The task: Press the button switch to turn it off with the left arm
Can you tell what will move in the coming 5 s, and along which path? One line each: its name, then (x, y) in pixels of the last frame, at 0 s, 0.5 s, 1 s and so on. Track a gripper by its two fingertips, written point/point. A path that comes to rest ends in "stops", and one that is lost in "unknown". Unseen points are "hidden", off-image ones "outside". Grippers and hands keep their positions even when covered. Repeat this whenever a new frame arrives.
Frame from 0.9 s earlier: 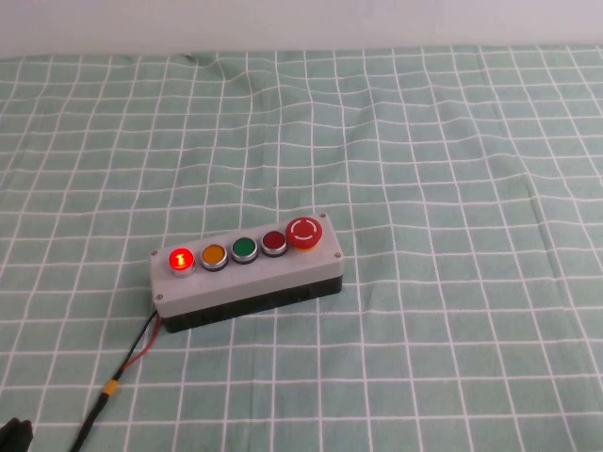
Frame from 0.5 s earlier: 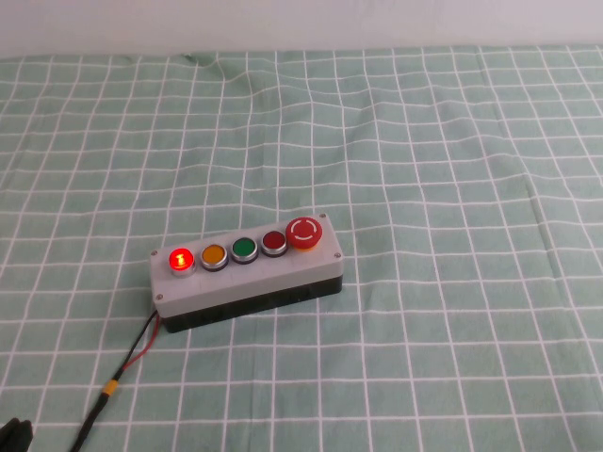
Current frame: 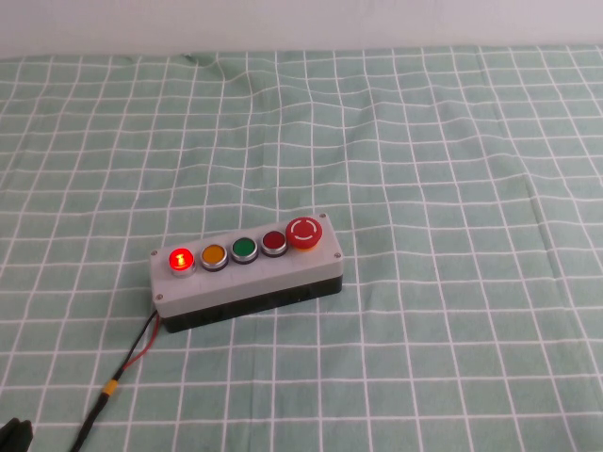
robot's left gripper: (21, 436)/(21, 436) (2, 392)/(2, 392) outside outside outside outside (68, 158)/(68, 158) (163, 229)/(163, 229) (179, 263)/(179, 263) (130, 143)/(130, 143) outside

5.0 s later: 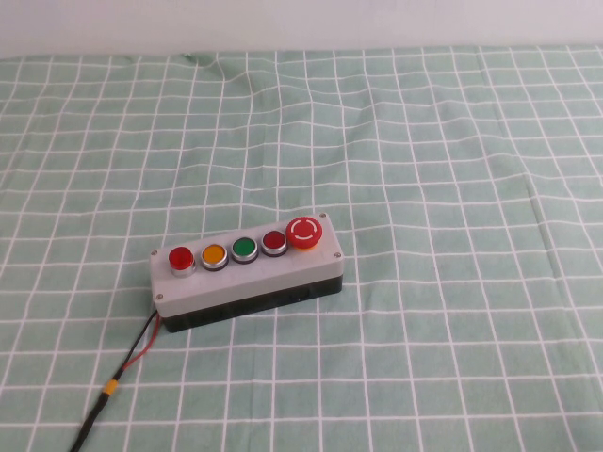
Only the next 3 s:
robot's left gripper: outside outside outside outside outside outside (4, 435)/(4, 435)

